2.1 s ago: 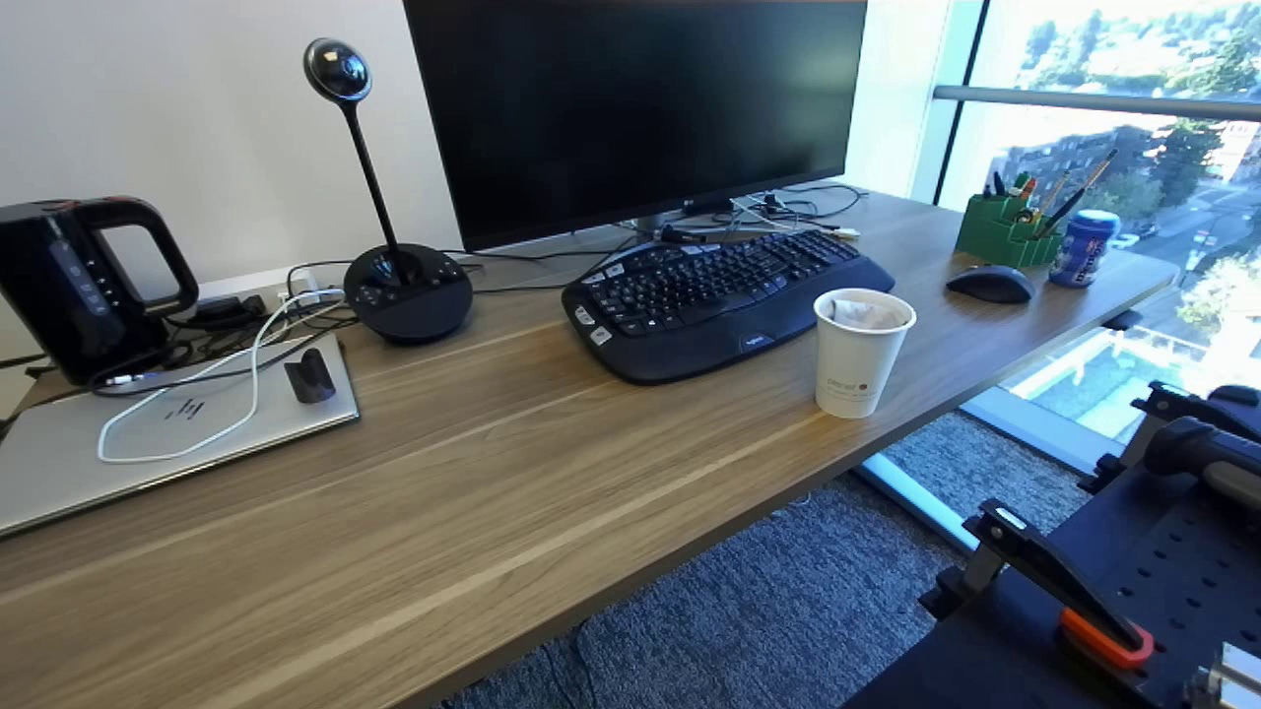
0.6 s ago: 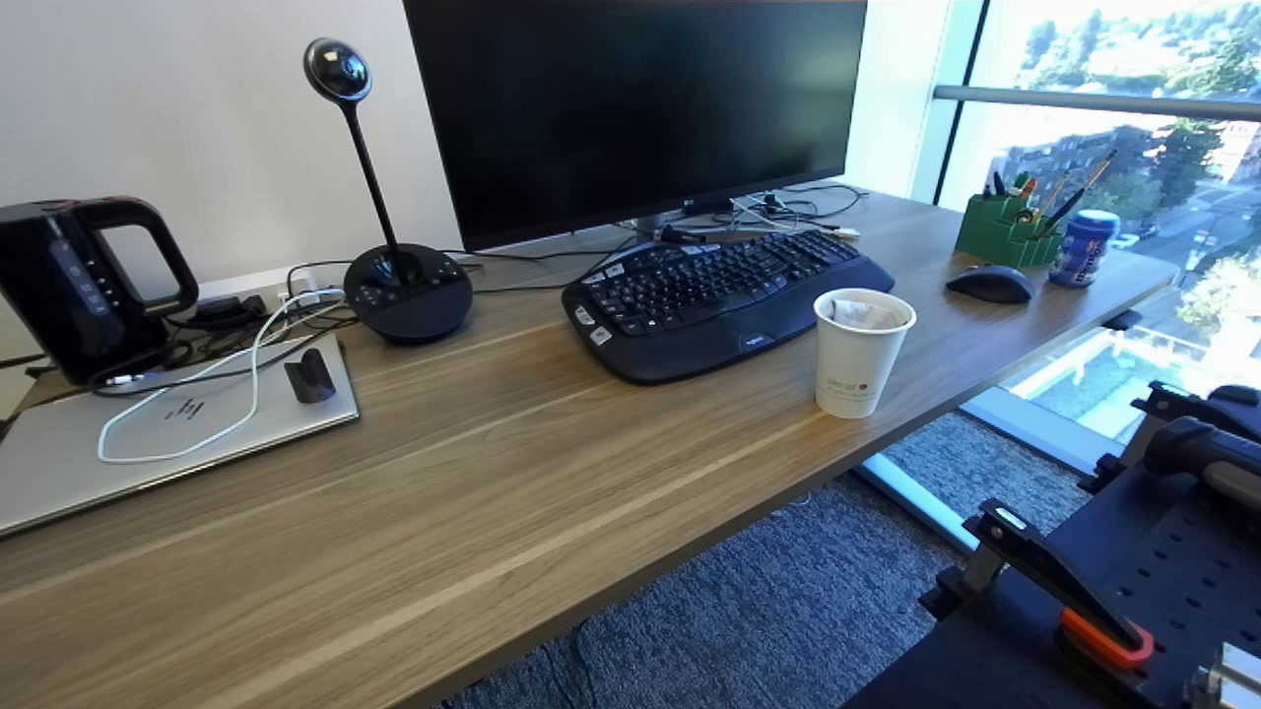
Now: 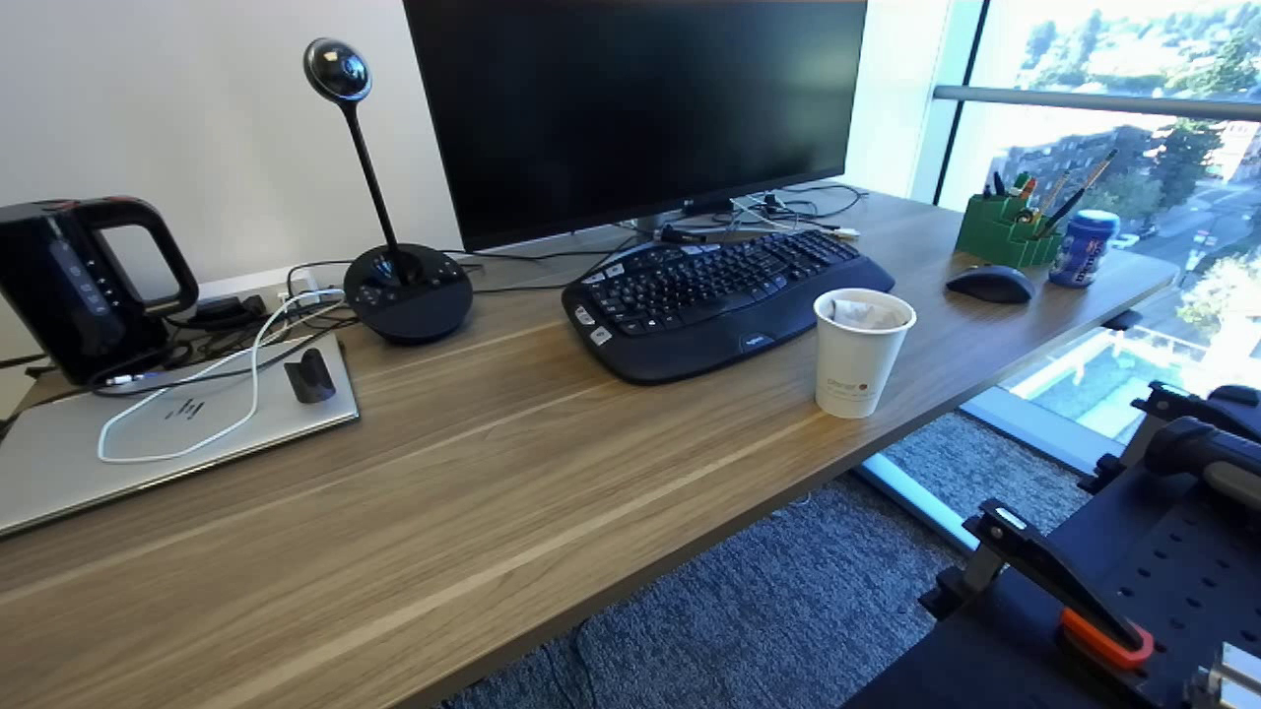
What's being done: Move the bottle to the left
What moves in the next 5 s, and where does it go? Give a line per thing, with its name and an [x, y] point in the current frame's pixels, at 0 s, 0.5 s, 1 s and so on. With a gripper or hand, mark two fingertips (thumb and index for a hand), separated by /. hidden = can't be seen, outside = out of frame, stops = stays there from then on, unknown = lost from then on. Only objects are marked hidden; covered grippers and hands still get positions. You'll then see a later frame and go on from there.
gripper: outside outside outside outside outside outside/[1206, 1] outside stops

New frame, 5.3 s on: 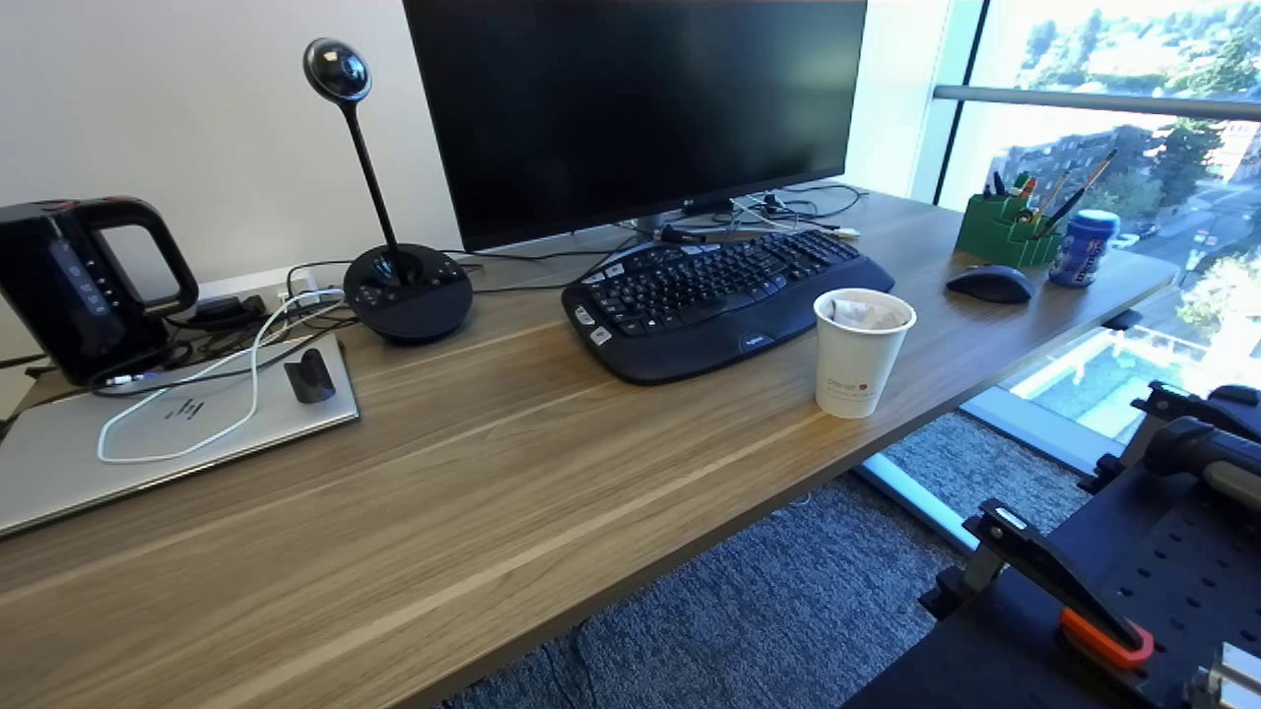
small blue plastic bottle: [1084, 248] [1084, 248] [1084, 248] [1053, 262] [1002, 285] [962, 303] stops
human hand: outside outside [1101, 270]/[1111, 244] [1109, 280]/[1114, 260] [1122, 297]/[1118, 288] [1133, 311]/[1121, 309] outside outside outside outside outside
gripper: outside outside outside outside outside outside outside outside outside outside/[1192, 13] [1220, 76]/[1125, 108]

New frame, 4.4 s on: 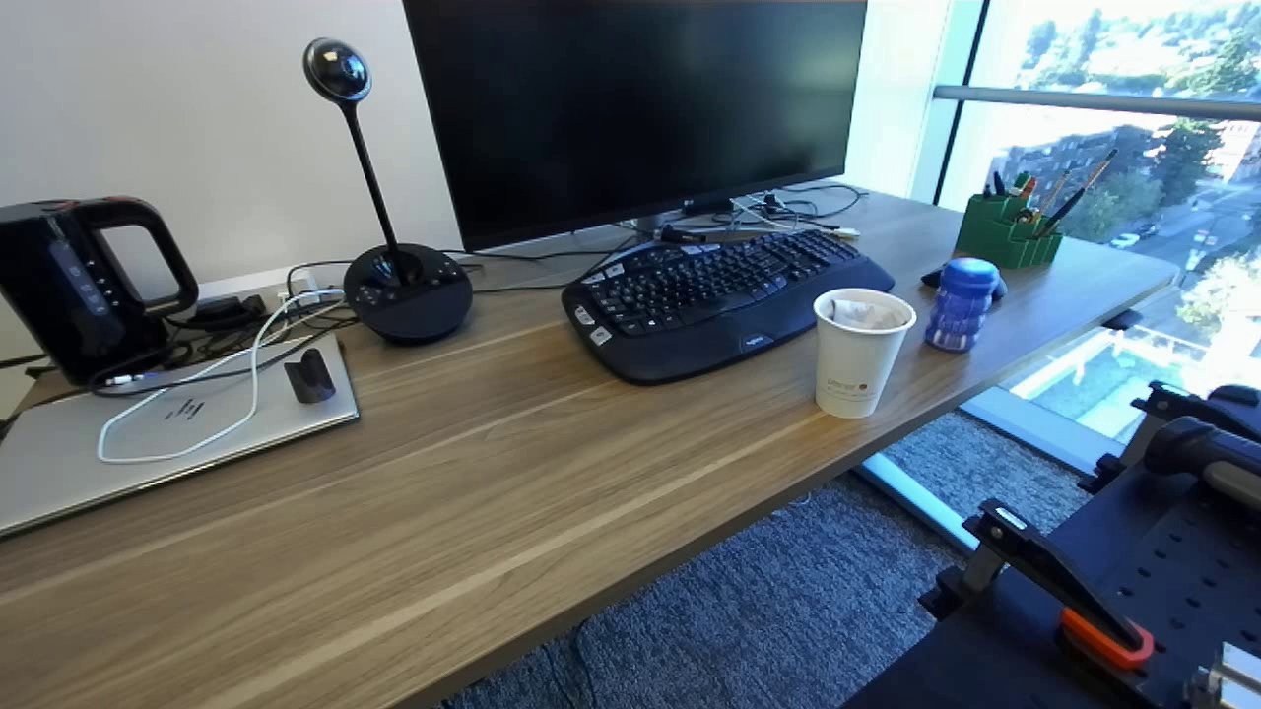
gripper: outside [1238, 61]/[1140, 93] [1155, 104]/[1080, 126] [1129, 135]/[1063, 156] [1094, 163]/[1025, 184] [1063, 177]/[996, 198] [1039, 198]/[976, 220] [1028, 212]/[966, 235] [1026, 232]/[968, 255] [1028, 246]/[970, 270] [1028, 246]/[971, 270]

